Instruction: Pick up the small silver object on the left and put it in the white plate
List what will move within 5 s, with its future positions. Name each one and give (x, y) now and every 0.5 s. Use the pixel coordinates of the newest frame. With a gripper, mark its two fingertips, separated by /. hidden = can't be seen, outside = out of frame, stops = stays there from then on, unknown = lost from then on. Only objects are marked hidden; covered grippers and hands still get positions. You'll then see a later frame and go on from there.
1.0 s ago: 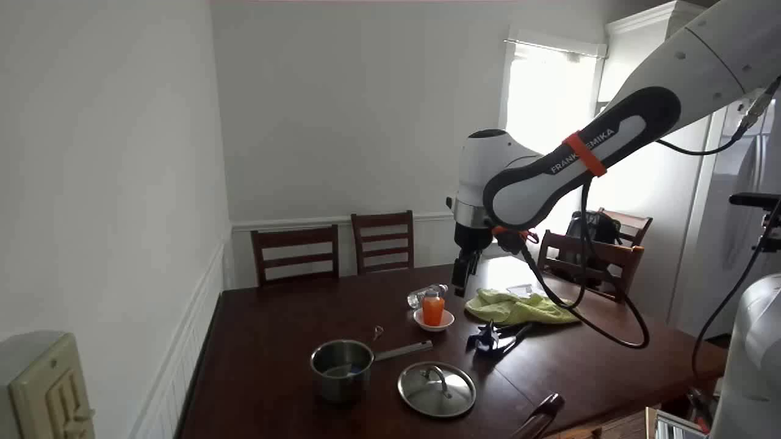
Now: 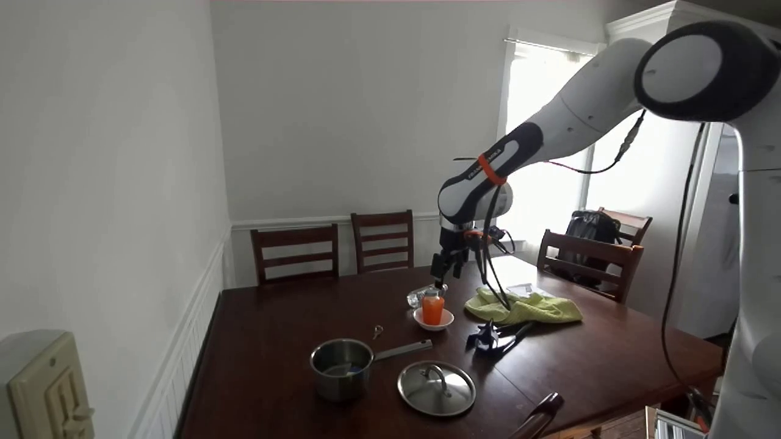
small silver metal piece: (378, 332) (378, 332) (378, 332) (378, 332) (378, 332) (378, 332) (378, 332) (378, 333) (381, 332) (400, 321) (421, 313)
gripper: (457, 278)/(441, 288) (437, 285)/(417, 293) (433, 286)/(413, 293) (422, 309)/(398, 313) (416, 315)/(392, 318) (401, 318)/(376, 317) (395, 328)/(374, 326) (385, 330)/(372, 329) (380, 332)/(379, 332) (392, 312)/(391, 312) (424, 302)/(423, 303)

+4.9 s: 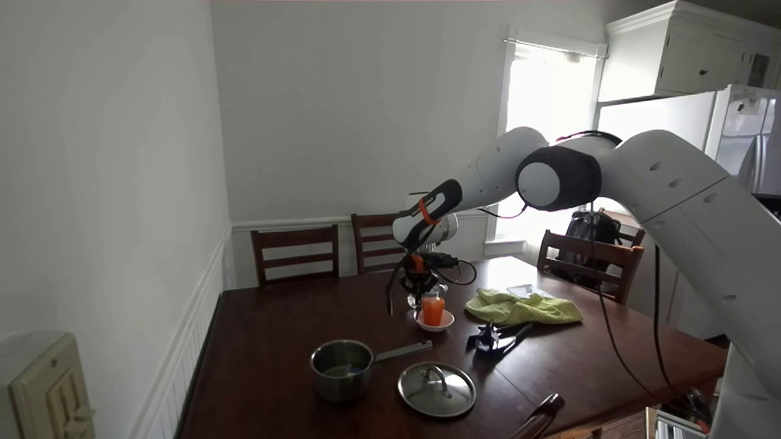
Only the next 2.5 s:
small silver metal piece: (416, 312) (449, 315) (451, 314) hidden hidden hidden
gripper: (419, 303)/(418, 303) (454, 305)/(452, 305) (454, 302)/(453, 302) (441, 303)/(439, 303) (437, 306)/(436, 306) (437, 304)/(429, 304)

